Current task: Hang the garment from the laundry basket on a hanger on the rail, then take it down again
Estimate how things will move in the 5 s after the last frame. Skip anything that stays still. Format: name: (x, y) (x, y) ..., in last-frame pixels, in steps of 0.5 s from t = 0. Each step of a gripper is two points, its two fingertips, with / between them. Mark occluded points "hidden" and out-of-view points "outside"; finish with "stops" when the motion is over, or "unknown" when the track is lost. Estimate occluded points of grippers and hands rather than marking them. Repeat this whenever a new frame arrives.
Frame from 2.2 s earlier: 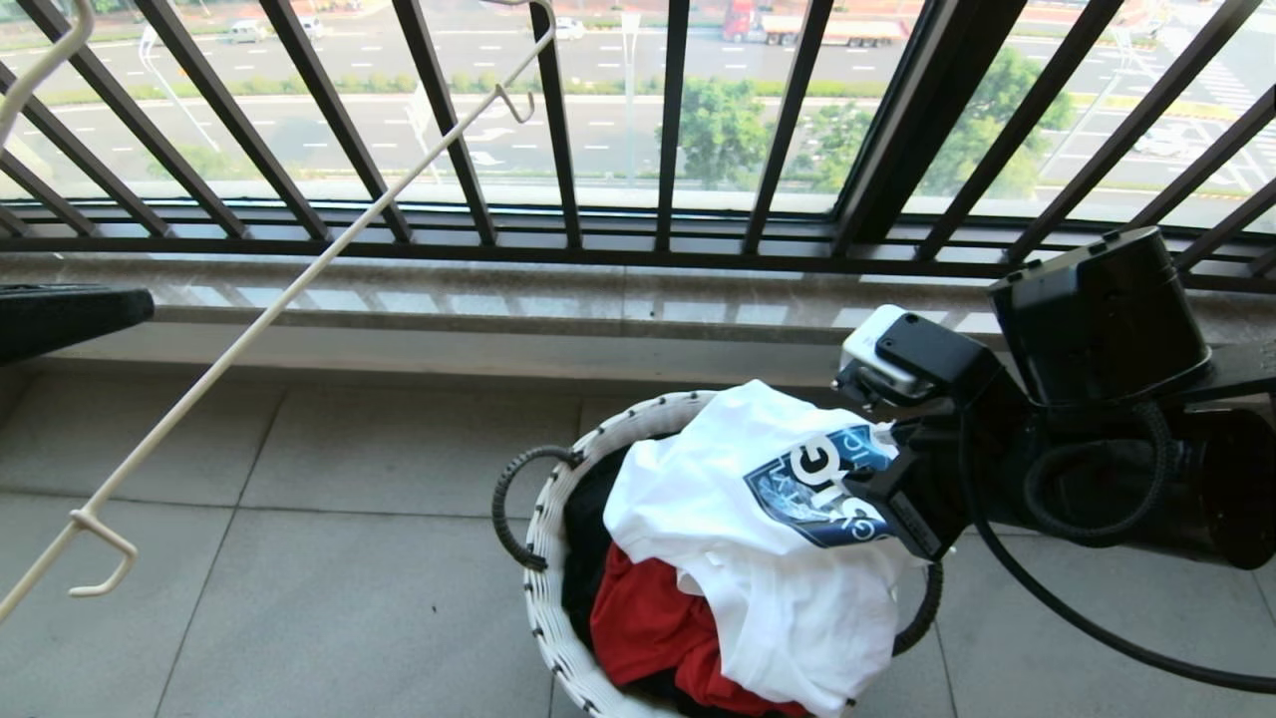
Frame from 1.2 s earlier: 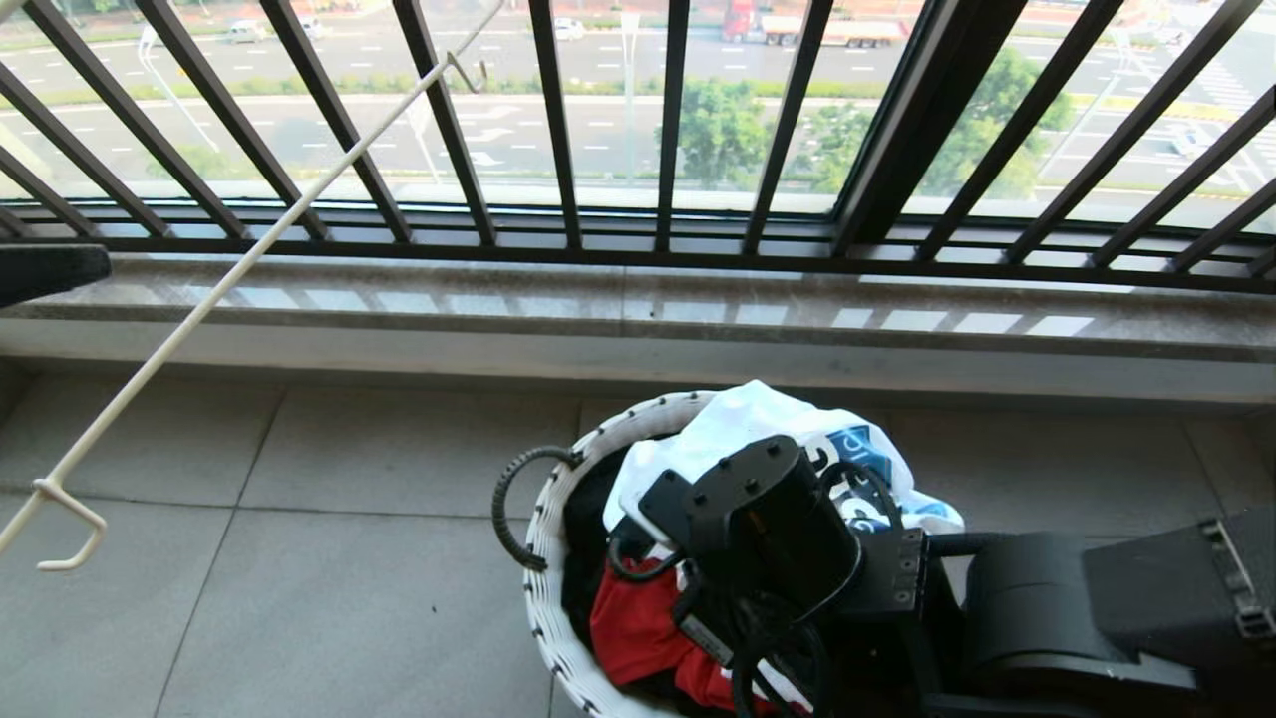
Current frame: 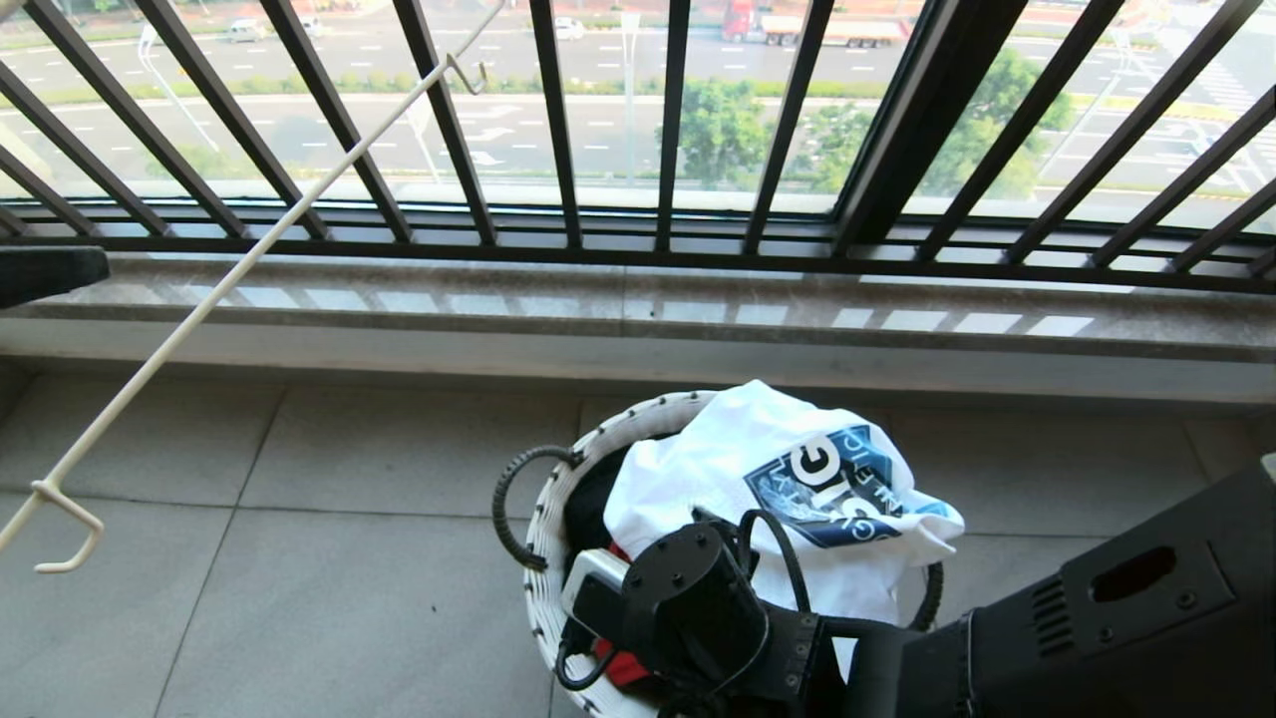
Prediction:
beige wire hanger: (122, 185) (115, 179) (108, 175) (105, 175) (100, 172) (90, 165) (85, 162) (80, 160) (78, 159) (74, 157) (68, 154)
robot's left gripper: (76, 250)/(81, 251) (63, 246)/(68, 247) (53, 242)/(57, 242) (50, 241)/(55, 241) (41, 237)/(46, 237) (25, 231)/(28, 231) (22, 232)/(26, 232) (13, 230)/(16, 230) (12, 230)/(16, 230) (4, 227)/(7, 227) outside
robot's right gripper: (655, 608)/(692, 511) (636, 567)/(669, 473) (648, 555)/(673, 463) (658, 548)/(682, 456) (657, 510)/(686, 421) (657, 492)/(691, 401) (640, 484)/(678, 391) (637, 484)/(676, 392) (641, 504)/(678, 415) (651, 521)/(681, 432) (630, 495)/(661, 409)

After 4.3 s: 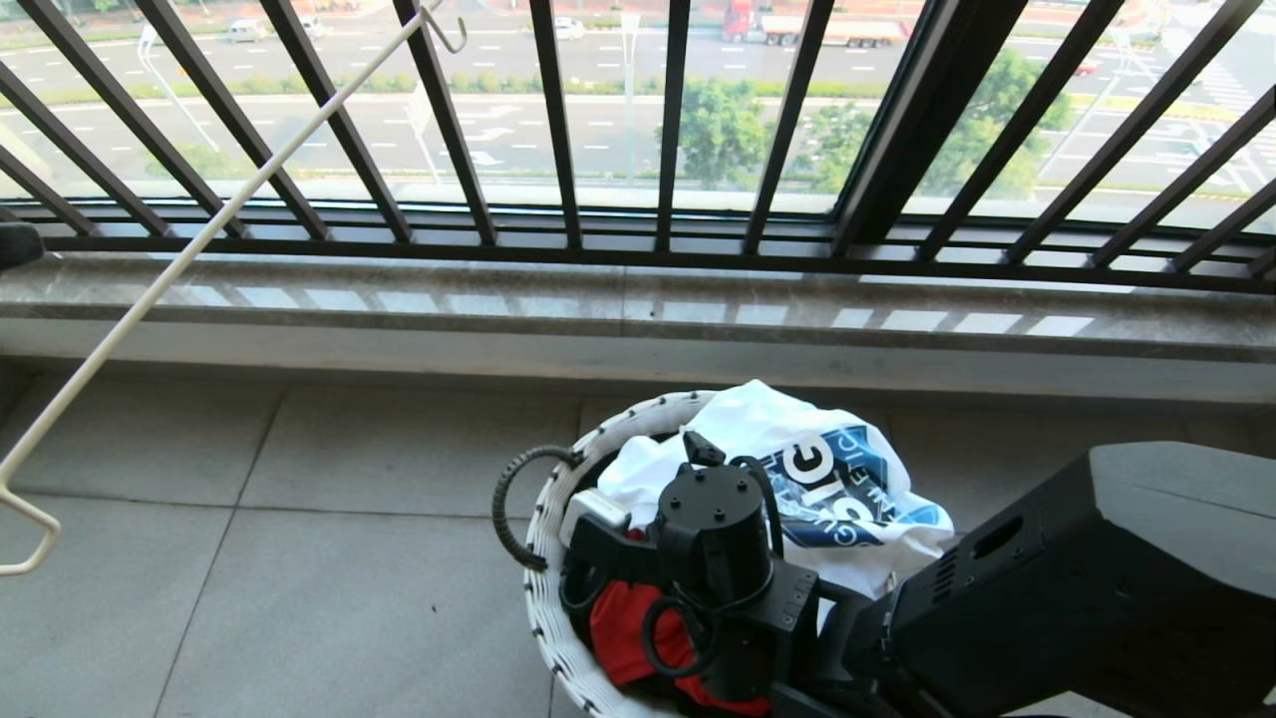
beige wire hanger: (76, 158) (70, 155) (65, 152) (62, 150) (60, 148) (60, 148) (81, 161) (135, 195) (188, 234) (228, 272) (253, 293)
robot's left gripper: (9, 228)/(12, 228) outside outside outside outside outside (1, 226)/(4, 226) (101, 267)/(107, 268) (155, 295)/(160, 297) (214, 330)/(219, 331) (249, 347)/(255, 349)
robot's right gripper: (649, 520)/(682, 431) (638, 505)/(669, 418) (618, 476)/(653, 390) (601, 455)/(642, 370) (597, 453)/(639, 370) (612, 430)/(626, 401) (634, 412)/(635, 410) (686, 404)/(687, 402) (732, 403)/(734, 402) (734, 388)/(736, 388) (752, 382)/(754, 382)

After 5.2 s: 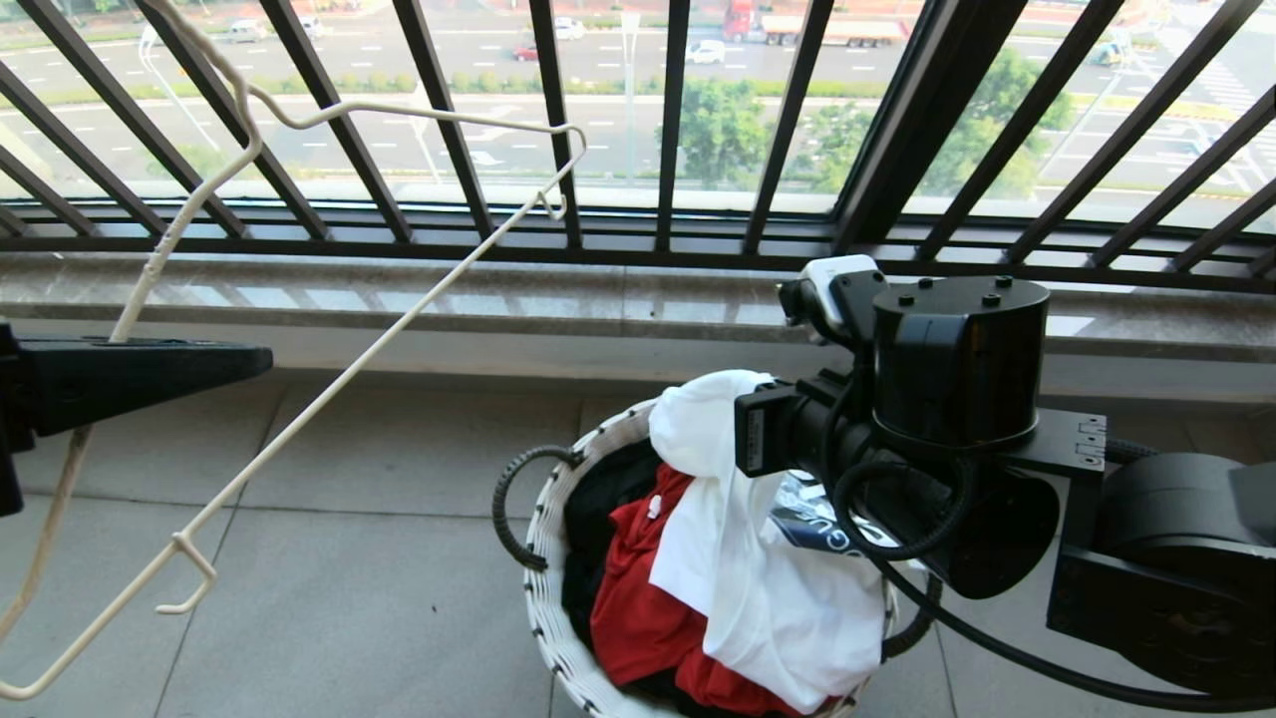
beige wire hanger: (261, 299) (269, 299) (272, 299) (273, 299) (273, 300) (273, 301) (273, 305) (264, 307) (255, 310) (236, 335) (195, 407)
white T-shirt with blue logo: (774, 534) (765, 541) (756, 548) (746, 556) (739, 558) (731, 561) (726, 564) (722, 558) (718, 552) stops
robot's left gripper: (255, 350)/(260, 352) (269, 348)/(275, 350) (273, 348)/(279, 349) (273, 347)/(279, 349) (273, 347)/(279, 349) (274, 349)/(280, 351) (274, 351)/(280, 353) (272, 363)/(278, 365) (257, 384)/(263, 387) (225, 378)/(232, 381) (182, 454)/(189, 456)
robot's right gripper: (752, 383)/(754, 383) (750, 396)/(752, 396) (746, 416)/(748, 415) (742, 425)/(744, 425) (741, 426)/(744, 425) (741, 427)/(743, 426) (741, 429)/(742, 428) (738, 433)/(740, 432) (731, 397)/(733, 397) (738, 367)/(740, 367) (740, 359)/(742, 359)

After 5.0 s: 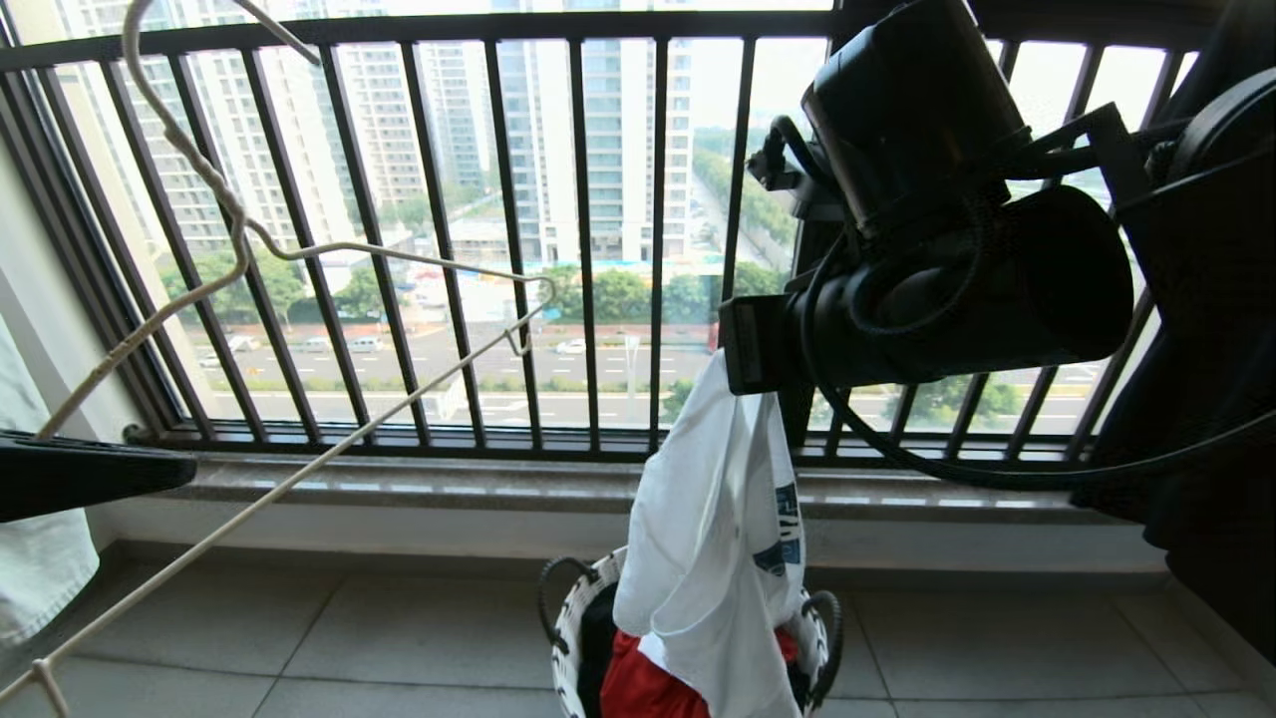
beige wire hanger: (195, 407) (265, 442) (323, 466) (352, 475) (349, 472) (352, 470) (359, 470) (373, 446) (381, 425) (383, 411) (386, 397)
white T-shirt with blue logo: (712, 552) (710, 544) (707, 534) (702, 531) (701, 530) (701, 527) (699, 529) (693, 531) (696, 524) (699, 515) (700, 509)
robot's left gripper: (182, 454)/(189, 456) (239, 515)/(243, 520) (294, 542)/(299, 548) (337, 541)/(342, 547) (315, 545)/(320, 551) (316, 547)/(320, 553) (331, 544)/(336, 550) (370, 502)/(375, 505) (375, 476)/(381, 479) (358, 452)/(365, 454) (372, 442)/(380, 444)
robot's right gripper: (740, 359)/(742, 359) (736, 348)/(738, 348) (728, 325)/(730, 325) (711, 325)/(713, 325) (709, 315)/(711, 315) (709, 308)/(711, 308) (703, 311)/(705, 312) (682, 317)/(684, 317) (698, 301)/(700, 301) (713, 290)/(716, 291) (702, 280)/(704, 280)

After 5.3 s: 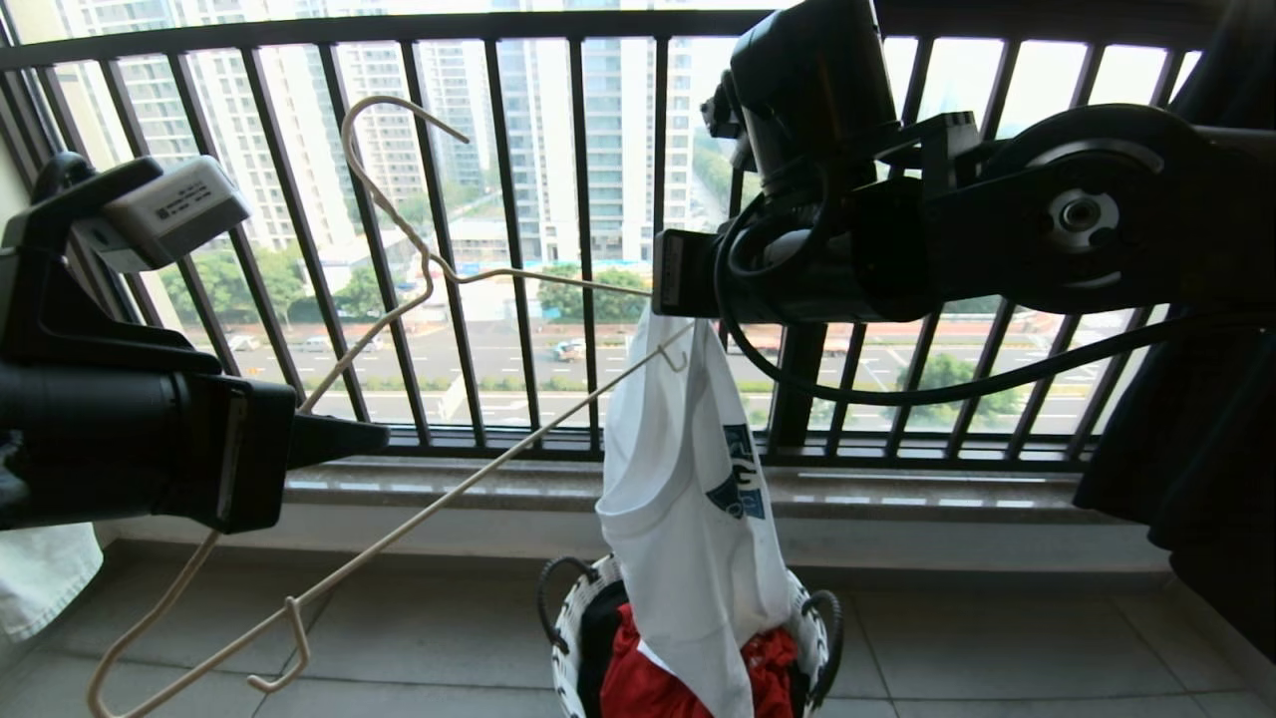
beige wire hanger: (391, 391) (400, 391) (417, 395) (444, 410) (470, 397) (509, 371) (522, 365) (535, 359) (544, 350) (549, 339) (554, 327)
white T-shirt with blue logo: (694, 513) (689, 509) (672, 515) (636, 522) (640, 510) (630, 490) (628, 487) (625, 484) (624, 480) (623, 475) (622, 470)
robot's left gripper: (377, 428)/(385, 429) (363, 420)/(372, 421) (379, 416)/(388, 417) (408, 432)/(417, 433) (439, 415)/(447, 416) (482, 384)/(489, 385) (495, 373)/(502, 374) (502, 366)/(509, 367) (513, 363)/(520, 364) (527, 344)/(534, 344) (530, 328)/(537, 328)
robot's right gripper: (682, 287)/(684, 287) (686, 285)/(688, 285) (623, 321)/(625, 322) (598, 312)/(600, 312) (574, 299)/(577, 299) (561, 268)/(564, 268) (539, 264)/(542, 264) (526, 258)/(529, 258) stops

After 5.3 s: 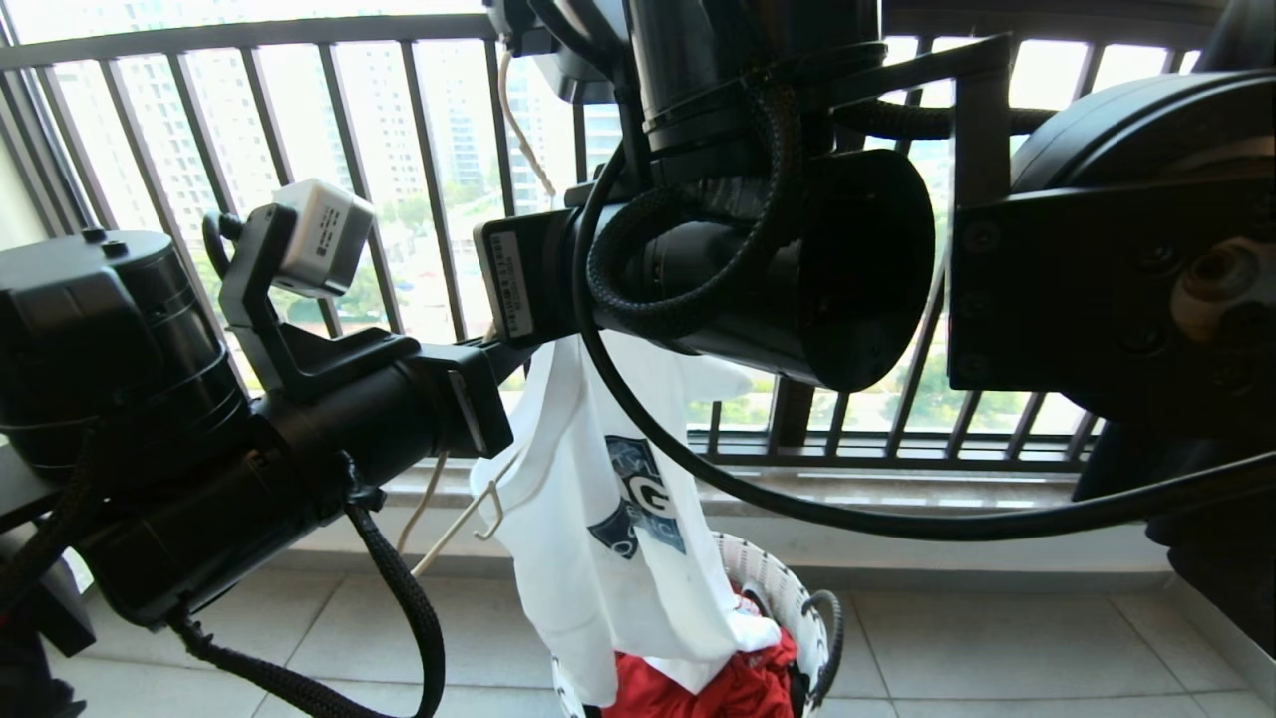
beige wire hanger: (556, 321) (556, 318) (555, 310) (545, 296) (532, 279) (524, 278) (518, 297) (519, 355) (536, 376) (545, 374) (552, 403)
white T-shirt with blue logo: (622, 467) (620, 463) (618, 456) (611, 446) (605, 431) (606, 425) (614, 435) (628, 484) (679, 495) (685, 492) (682, 523)
robot's left gripper: (531, 329)/(538, 330) (530, 325)/(537, 325) (526, 312)/(533, 312) (513, 300)/(520, 299) (502, 289)/(509, 288) (499, 268)/(505, 266) (491, 297)/(496, 296) (495, 376)/(497, 375) (498, 395)/(498, 395) (513, 418)/(511, 419) (513, 436)/(512, 437)
robot's right gripper: (531, 258)/(534, 257) (542, 260)/(545, 260) (530, 268)/(565, 261) (508, 273)/(617, 251) (570, 262)/(671, 241) (716, 235)/(719, 235) (800, 205)/(803, 204) (853, 177)/(856, 176) (879, 187)/(882, 186) (867, 201)/(897, 178) (826, 264)/(891, 168)

